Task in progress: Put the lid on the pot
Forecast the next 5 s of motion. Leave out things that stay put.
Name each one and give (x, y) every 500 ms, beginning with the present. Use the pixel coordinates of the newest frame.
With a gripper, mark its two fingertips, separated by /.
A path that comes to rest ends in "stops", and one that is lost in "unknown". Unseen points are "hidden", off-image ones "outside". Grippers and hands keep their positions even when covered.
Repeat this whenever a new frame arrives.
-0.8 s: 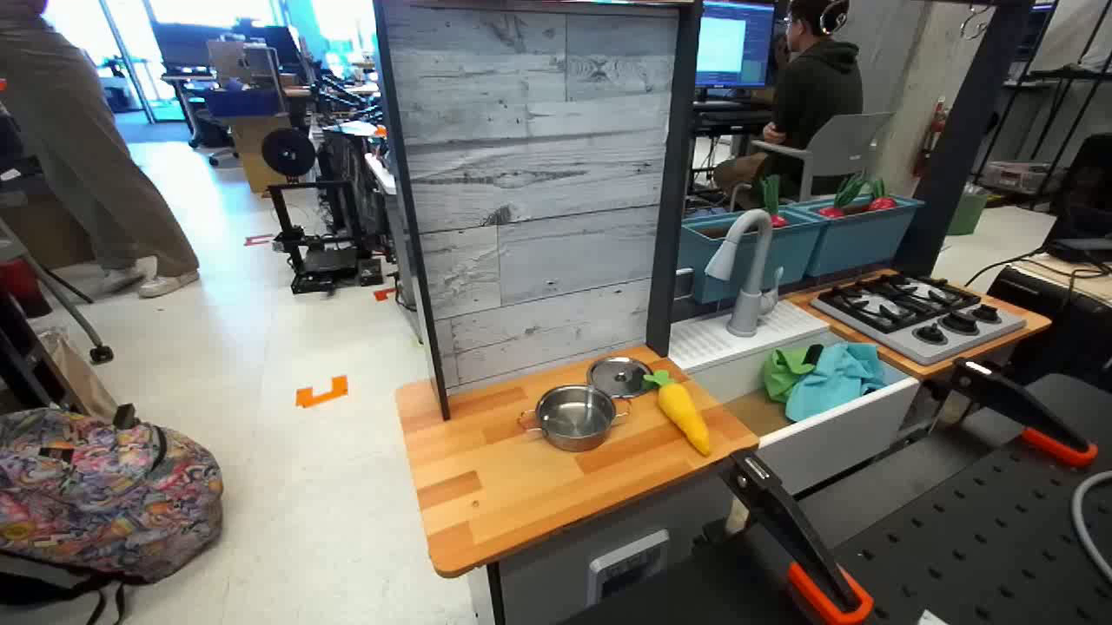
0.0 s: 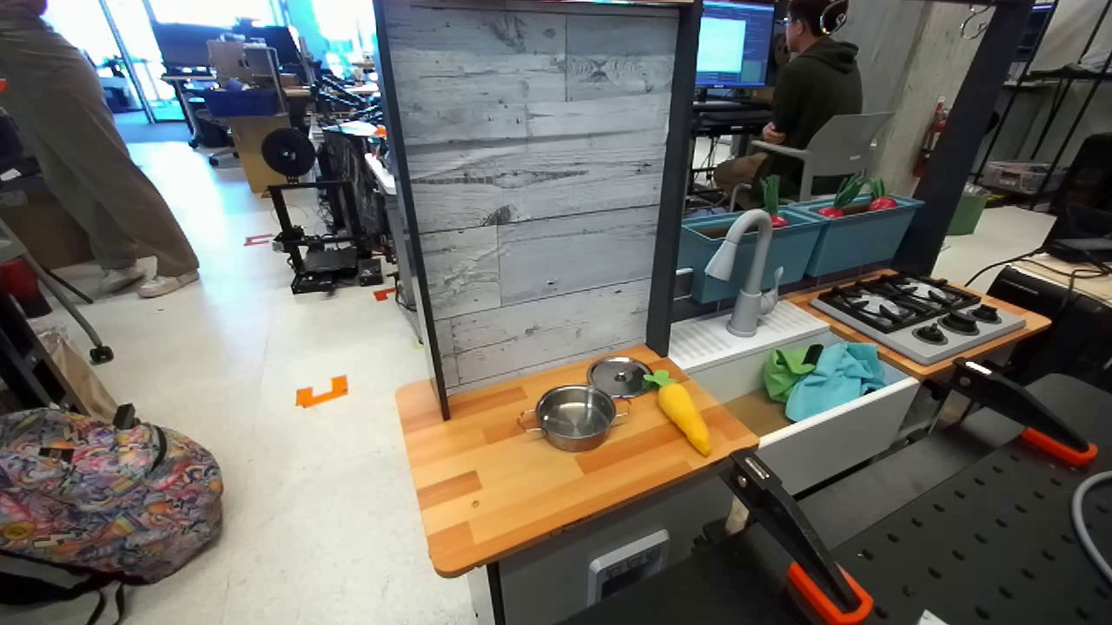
gripper: outside outside outside (868, 117)/(795, 96) (748, 229)/(675, 219) (690, 302)/(626, 294) (672, 341)/(613, 334) (667, 361)/(609, 356) (665, 376)/(607, 373) (646, 370)/(588, 370) (639, 362)/(586, 361)

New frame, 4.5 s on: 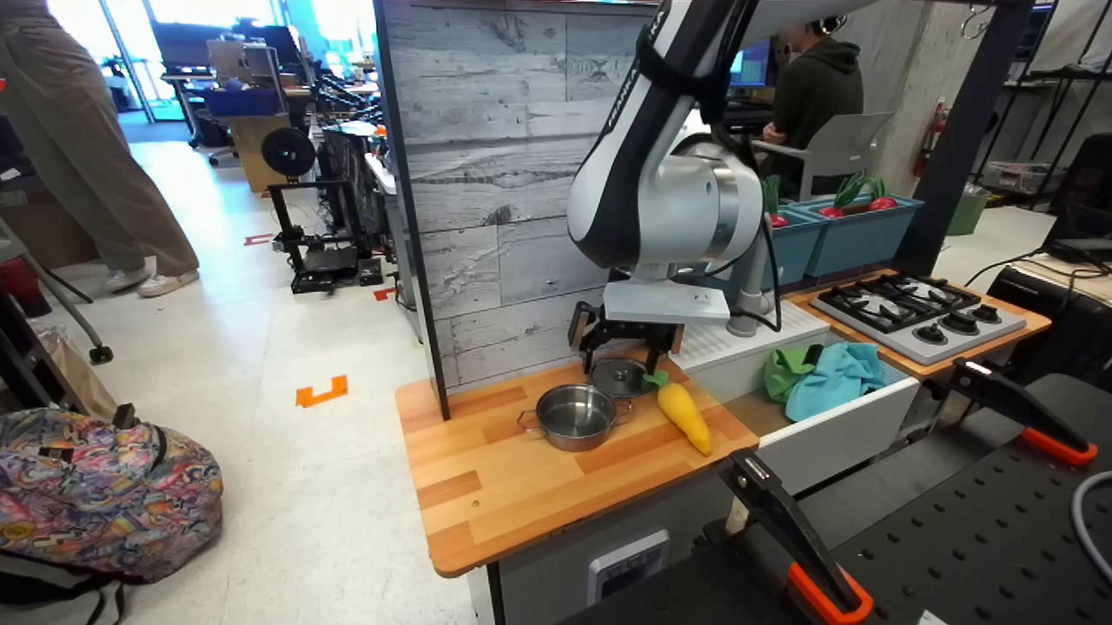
steel lid with black knob: (620, 377) (621, 377) (621, 377) (622, 376) (619, 372) (616, 360) (612, 351) (597, 373) (589, 394) (586, 407) (584, 408)
gripper: (647, 371)/(589, 371) (640, 361)/(585, 361) (637, 375)/(608, 377) (631, 370)/(611, 372) (625, 368)/(613, 369) (628, 347)/(615, 348) (620, 347)/(607, 349) (605, 368)/(592, 371) (597, 385)/(584, 389) (596, 400)/(583, 405) (591, 401)/(578, 407)

